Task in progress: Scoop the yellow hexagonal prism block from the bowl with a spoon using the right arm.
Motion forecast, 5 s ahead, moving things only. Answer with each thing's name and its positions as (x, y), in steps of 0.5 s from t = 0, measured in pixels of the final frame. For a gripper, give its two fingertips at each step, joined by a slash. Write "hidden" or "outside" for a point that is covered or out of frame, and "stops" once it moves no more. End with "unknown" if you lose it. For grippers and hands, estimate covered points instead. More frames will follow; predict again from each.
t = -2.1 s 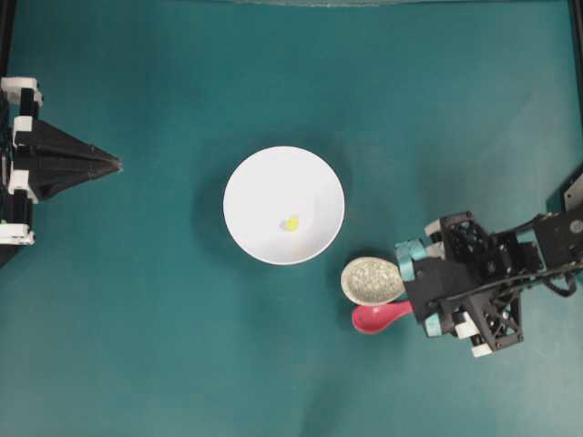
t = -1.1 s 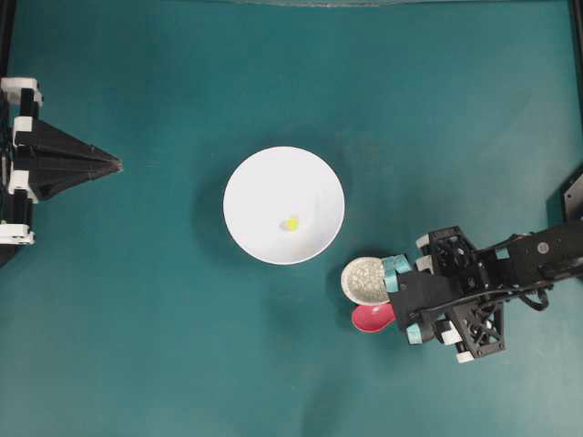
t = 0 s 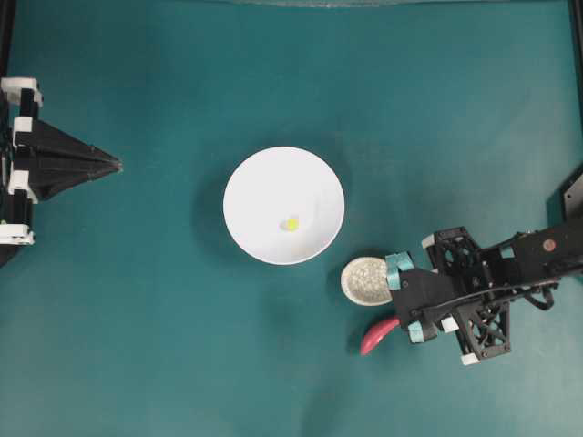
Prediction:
red spoon: (404, 323) (410, 324) (411, 323) (399, 310) (401, 285) (403, 278) (402, 278) (399, 285) (402, 281) stops
right gripper: (425, 306)/(428, 315) (432, 306)/(434, 315) (434, 304)/(437, 314) (427, 292)/(430, 302) (430, 267)/(431, 277) (429, 262)/(430, 272) (426, 256)/(428, 270) (419, 246)/(422, 276) (407, 244)/(411, 275) (387, 240)/(390, 271) (395, 247)/(400, 278)

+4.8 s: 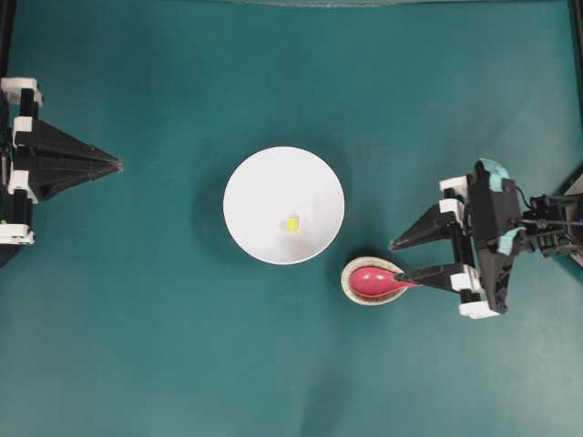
red spoon: (402, 281) (402, 281) (402, 281) (402, 281) (402, 281) (402, 281) (391, 278) (379, 243) (357, 194) (351, 199) (343, 201)
right gripper: (390, 246)/(395, 278) (402, 250)/(406, 280) (406, 266)/(408, 295) (413, 266)/(414, 295) (416, 266)/(418, 295) (417, 270)/(418, 289) (407, 269)/(409, 284) (399, 232)/(399, 248) (382, 180)/(380, 197) (367, 186)/(367, 200) (354, 189)/(355, 202)

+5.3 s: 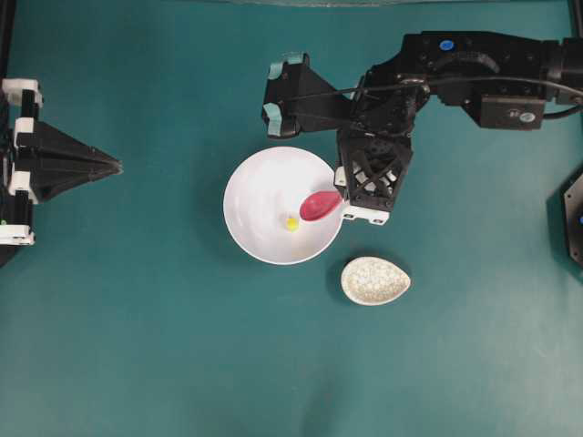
red spoon: (336, 200) (332, 202) (325, 208) (311, 204) (296, 201) (282, 197) (285, 197) (286, 196) (291, 189) (299, 174) (311, 166)
yellow hexagonal block: (291, 224) (291, 224) (289, 221) (275, 215) (261, 209) (247, 203) (254, 201) (253, 201) (256, 193) (266, 174) (280, 166)
right gripper: (347, 188)/(348, 201) (341, 191)/(342, 204) (333, 198)/(334, 210) (323, 194)/(323, 207) (312, 191)/(312, 203) (302, 188)/(302, 199) (305, 188)/(305, 199) (305, 185)/(305, 198) (312, 177)/(310, 191) (325, 162)/(322, 176) (341, 153)/(338, 170)

